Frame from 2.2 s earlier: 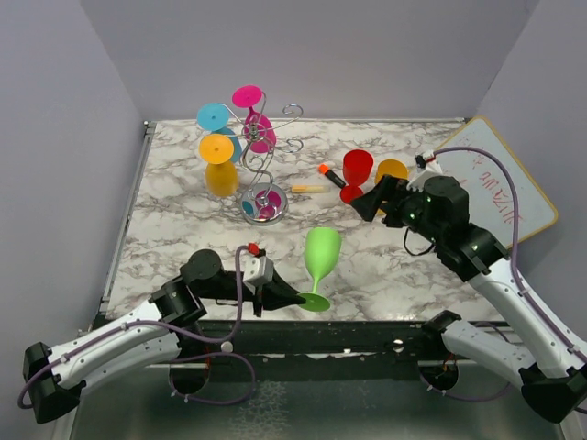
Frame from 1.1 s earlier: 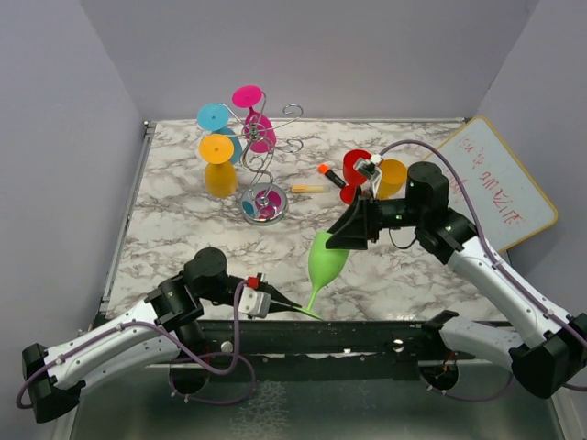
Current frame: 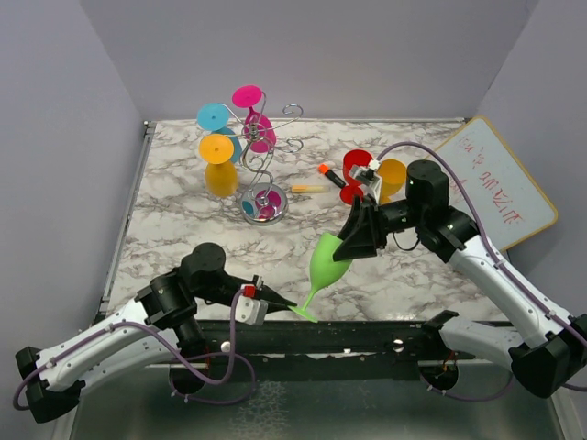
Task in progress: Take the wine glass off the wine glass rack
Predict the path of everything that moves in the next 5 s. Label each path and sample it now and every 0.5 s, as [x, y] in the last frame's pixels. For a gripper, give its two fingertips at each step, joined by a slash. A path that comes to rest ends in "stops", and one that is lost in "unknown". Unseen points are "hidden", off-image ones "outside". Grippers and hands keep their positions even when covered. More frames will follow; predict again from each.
green plastic wine glass: [327, 269] [328, 271] [329, 272] [329, 270] [332, 254] [353, 230] [361, 217] [360, 209] [359, 202] [357, 200] [355, 198]
robot's left gripper: [297, 307]/[297, 307] [298, 307]/[298, 307] [298, 308]/[298, 308] [302, 292]/[292, 326] [294, 273]/[293, 314] [274, 247]/[292, 279] [267, 242]/[290, 269] [262, 240]/[286, 267] stops
robot's right gripper: [333, 256]/[330, 250] [333, 257]/[333, 257] [334, 259]/[334, 258] [335, 260]/[335, 259] [333, 245]/[333, 245] [350, 219]/[350, 219] [358, 204]/[358, 204] [354, 201]/[354, 201] [346, 194]/[347, 194] [342, 192]/[345, 192] [340, 191]/[346, 190]

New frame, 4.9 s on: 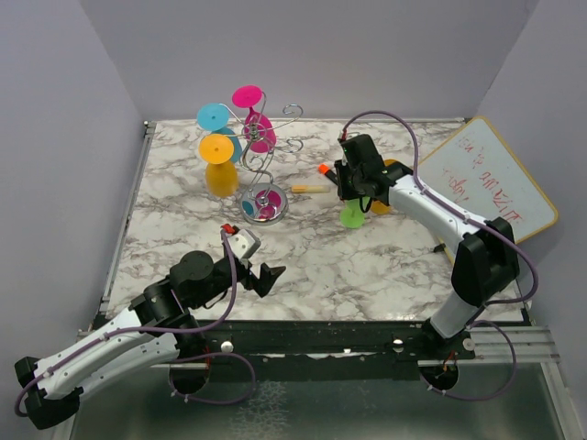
robot's left gripper: [260, 240]/[285, 266] [259, 240]/[284, 266] [259, 240]/[284, 265] [260, 241]/[286, 265] [257, 241]/[285, 259] [240, 224]/[270, 229] [235, 210]/[271, 214] [207, 178]/[244, 180] [166, 131]/[203, 127] [178, 151]/[205, 146] [195, 154]/[211, 150]
robot's right gripper: [340, 193]/[346, 191] [340, 187]/[342, 186] [335, 189]/[341, 187] [330, 182]/[348, 179] [329, 180]/[345, 183] [339, 179]/[355, 181] [350, 179]/[369, 181] [352, 180]/[371, 182] [351, 184]/[370, 185] [354, 188]/[374, 189] [351, 190]/[371, 192]

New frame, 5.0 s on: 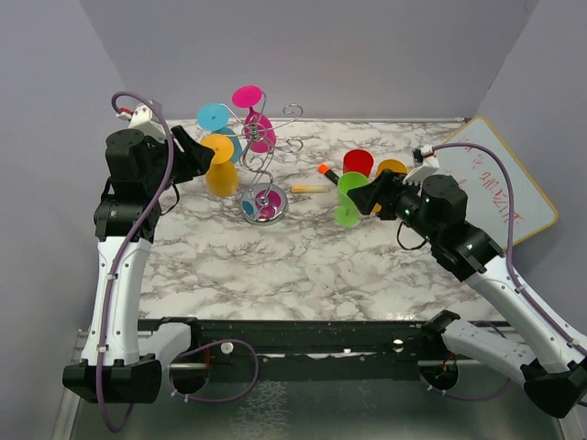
orange plastic wine glass: [219, 167] [219, 167] [218, 164] [218, 166] [218, 165] [214, 163] [209, 156] [215, 158] [210, 158] stops
robot's left gripper: [195, 154]/[211, 150] [203, 155]/[211, 152] [205, 157]/[211, 155] [207, 157]/[212, 155] [206, 155]/[211, 152] [207, 154]/[208, 153] [208, 151]/[208, 151] [209, 150]/[209, 150] [198, 152]/[198, 152] [196, 150]/[196, 150] [197, 144]/[197, 144]

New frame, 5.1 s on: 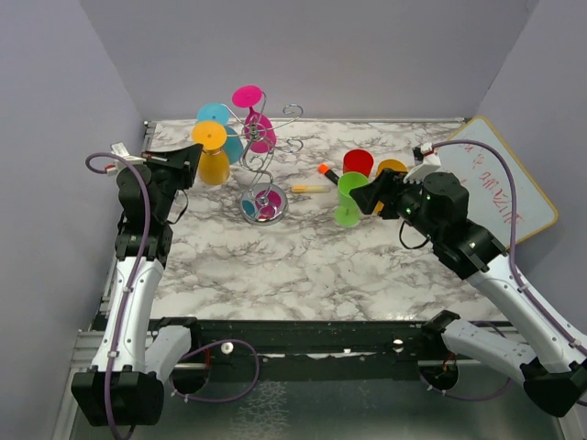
orange plastic wine glass: [212, 153] [221, 154] [224, 157] [225, 160] [231, 170] [246, 191] [261, 212] [278, 222] [287, 222] [287, 221] [285, 226]
robot's left gripper: [198, 143]/[198, 143] [208, 144]/[208, 144] [211, 148]/[211, 148] [212, 155]/[212, 155] [211, 165]/[211, 165] [227, 193]/[227, 193] [249, 216]/[249, 216] [268, 224]/[268, 224] [271, 222]/[275, 224] [287, 227]/[287, 227] [287, 231]/[287, 231]
robot's right gripper: [353, 190]/[375, 191] [353, 190]/[375, 191] [353, 190]/[375, 191] [353, 190]/[375, 191] [352, 191]/[374, 192] [341, 200]/[359, 198] [309, 216]/[316, 213] [292, 228]/[297, 226] [294, 230]/[294, 230] [295, 232]/[295, 232] [308, 227]/[319, 222]

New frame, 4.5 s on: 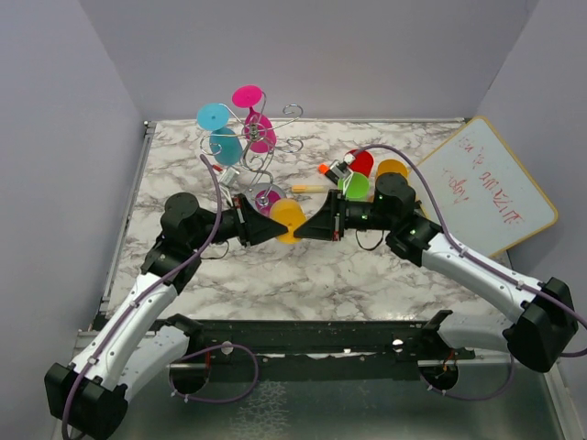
orange plastic wine glass: [287, 221] [285, 226] [282, 231] [282, 237] [287, 243] [306, 254] [322, 258] [327, 259] [332, 260] stops
robot's left gripper: [287, 227]/[287, 227] [287, 231]/[287, 231] [281, 251]/[281, 251] [279, 259]/[279, 259] [280, 270]/[280, 270] [292, 290]/[292, 290] [301, 296]/[301, 296] stops
robot's right gripper: [294, 232]/[294, 232] [308, 227]/[319, 222] [332, 215]/[352, 214] [327, 208]/[355, 207] [336, 206]/[361, 204] [331, 211]/[345, 205] [338, 228]/[338, 221] [347, 243]/[342, 237] [348, 243]/[345, 241] stops

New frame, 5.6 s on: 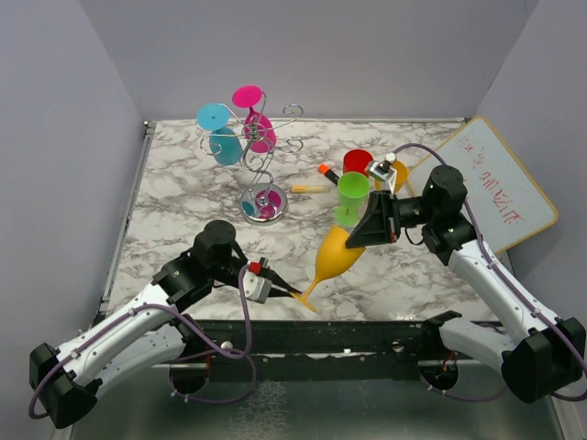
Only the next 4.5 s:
orange plastic wine glass: [334, 260] [334, 264] [337, 256] [369, 238] [388, 225] [395, 214] [389, 209] stops
robot's left gripper: [301, 294]/[300, 295] [301, 283]/[296, 301] [295, 263]/[293, 298] [261, 231]/[282, 262] [246, 235]/[272, 257] [227, 230]/[258, 249] stops
robot's right gripper: [346, 244]/[346, 244] [345, 247]/[345, 247] [343, 240]/[343, 240] [370, 222]/[370, 222] [397, 205]/[398, 205] [392, 204]/[392, 204] [385, 198]/[385, 198] [382, 204]/[382, 204] [375, 199]/[376, 199] [374, 203]/[377, 203]

